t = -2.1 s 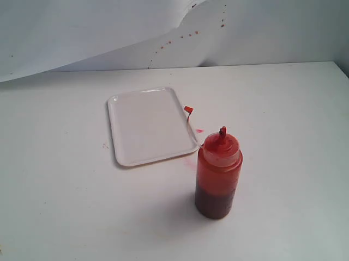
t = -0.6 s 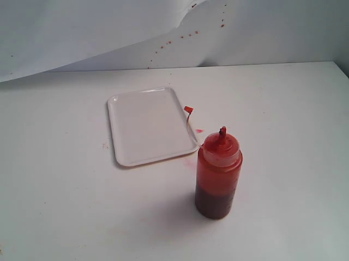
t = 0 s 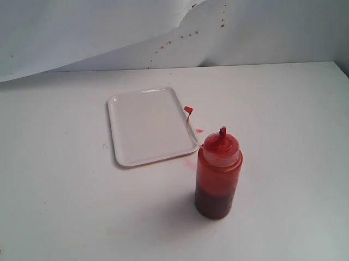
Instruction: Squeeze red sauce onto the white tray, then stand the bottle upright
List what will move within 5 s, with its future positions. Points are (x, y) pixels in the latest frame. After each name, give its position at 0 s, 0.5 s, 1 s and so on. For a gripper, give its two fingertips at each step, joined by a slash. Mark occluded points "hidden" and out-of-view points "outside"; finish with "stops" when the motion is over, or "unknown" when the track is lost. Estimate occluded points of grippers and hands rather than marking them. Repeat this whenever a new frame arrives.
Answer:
red sauce squeeze bottle: (218, 175) (218, 175) (218, 175) (218, 175) (218, 175) (218, 175) (218, 175) (218, 175) (221, 167) (227, 157) (227, 157)
robot's right gripper: outside outside outside (301, 137)/(330, 131) (276, 190)/(317, 166) (256, 212)/(299, 177) (232, 219)/(267, 178) (209, 204)/(239, 165) (200, 198)/(228, 164) (208, 178)/(239, 150) (208, 191)/(237, 159)

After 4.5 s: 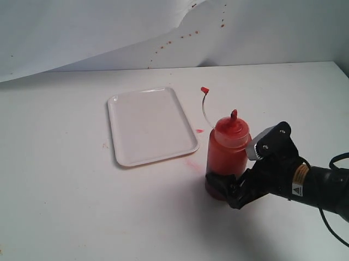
red sauce squeeze bottle: (227, 157) (227, 157) (228, 156) (232, 152) (238, 147) (263, 126) (285, 101) (291, 69) (258, 74) (247, 73) (228, 75)
robot's left gripper: outside outside outside outside outside outside outside outside outside outside (57, 97)/(59, 98)
robot's right gripper: (208, 178)/(239, 150) (208, 191)/(237, 159) (206, 184)/(235, 152) (209, 179)/(237, 151) (216, 173)/(239, 154) (234, 172)/(256, 152) (268, 140)/(298, 117) (281, 112)/(309, 83) (272, 106)/(279, 65) (273, 74)/(265, 36) (254, 70)/(236, 35)

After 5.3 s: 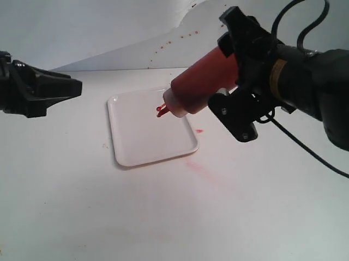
red sauce squeeze bottle: (210, 79) (197, 80) (187, 79) (179, 76) (170, 73) (161, 79) (163, 77) stops
robot's left gripper: (72, 81)/(83, 88) (97, 75)/(117, 96) (130, 74)/(148, 92) (156, 77)/(169, 98) (154, 74)/(171, 95) (153, 66)/(174, 92) (154, 75)/(175, 99) (158, 76)/(174, 94) (158, 76)/(174, 94) (156, 72)/(178, 97) (154, 75)/(176, 101)
robot's right gripper: (243, 70)/(220, 39) (229, 78)/(200, 54) (209, 72)/(182, 51) (206, 73)/(176, 56) (194, 61)/(165, 43) (184, 67)/(154, 49) (186, 66)/(156, 48) stops

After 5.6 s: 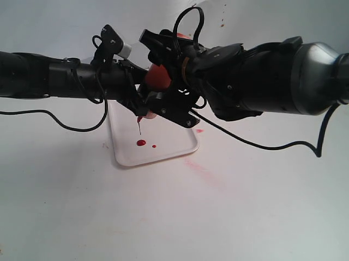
red sauce squeeze bottle: (164, 76) (164, 76) (164, 76) (164, 76) (163, 76) (162, 76) (161, 76) (158, 78) (156, 89) (152, 95) (150, 93)
robot's left gripper: (157, 79)/(172, 96) (152, 78)/(173, 106) (156, 82)/(170, 100) (154, 78)/(174, 104) (147, 83)/(166, 115) (145, 89)/(158, 114) (145, 91)/(157, 114) (134, 85)/(147, 107) (134, 81)/(146, 101) (138, 76)/(151, 93) (138, 60)/(154, 75)
robot's right gripper: (187, 65)/(157, 47) (187, 65)/(157, 47) (187, 65)/(157, 47) (187, 65)/(157, 46) (187, 65)/(157, 46) (187, 65)/(158, 46) (187, 68)/(159, 47) (184, 79)/(158, 44) (169, 99)/(162, 57) (169, 93)/(192, 55) (155, 101)/(183, 67)

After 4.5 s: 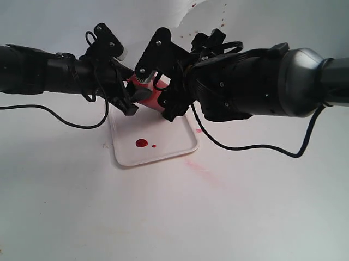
red sauce squeeze bottle: (152, 95) (150, 93) (145, 84) (143, 77) (149, 82) (154, 86) (155, 87) (155, 87) (156, 87) (156, 87) (158, 94)
robot's left gripper: (138, 76)/(151, 93) (138, 60)/(154, 75) (132, 51)/(151, 61) (131, 38)/(151, 47) (139, 45)/(158, 53) (143, 47)/(161, 55) (143, 47)/(161, 55) (144, 47)/(161, 55) (144, 47)/(161, 55) (144, 47)/(161, 56) (141, 35)/(169, 46)
robot's right gripper: (169, 93)/(192, 55) (155, 101)/(183, 67) (147, 105)/(174, 76) (170, 106)/(201, 77) (174, 99)/(203, 71) (160, 104)/(187, 79) (148, 99)/(181, 65) (143, 100)/(176, 69) (132, 99)/(165, 69) (137, 87)/(159, 68) (137, 93)/(160, 74)

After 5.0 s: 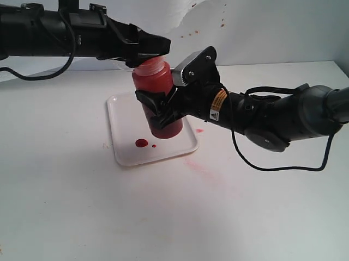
red sauce squeeze bottle: (158, 94) (235, 122) (239, 131) (243, 140) (250, 146) (250, 146) (250, 147) (251, 151) stops
robot's left gripper: (141, 35)/(169, 46) (144, 55)/(168, 71) (138, 75)/(160, 94) (134, 87)/(156, 106) (134, 87)/(156, 106) (134, 87)/(156, 106) (134, 87)/(156, 106) (134, 87)/(156, 106) (140, 93)/(148, 98) (103, 54)/(103, 54) (40, 94)/(40, 94)
robot's right gripper: (137, 93)/(160, 74) (212, 115)/(237, 97) (225, 139)/(250, 121) (224, 137)/(248, 120) (224, 136)/(252, 120) (224, 134)/(252, 123) (226, 134)/(255, 122) (244, 142)/(276, 127) (295, 88)/(318, 85) outside (322, 88)/(322, 88)

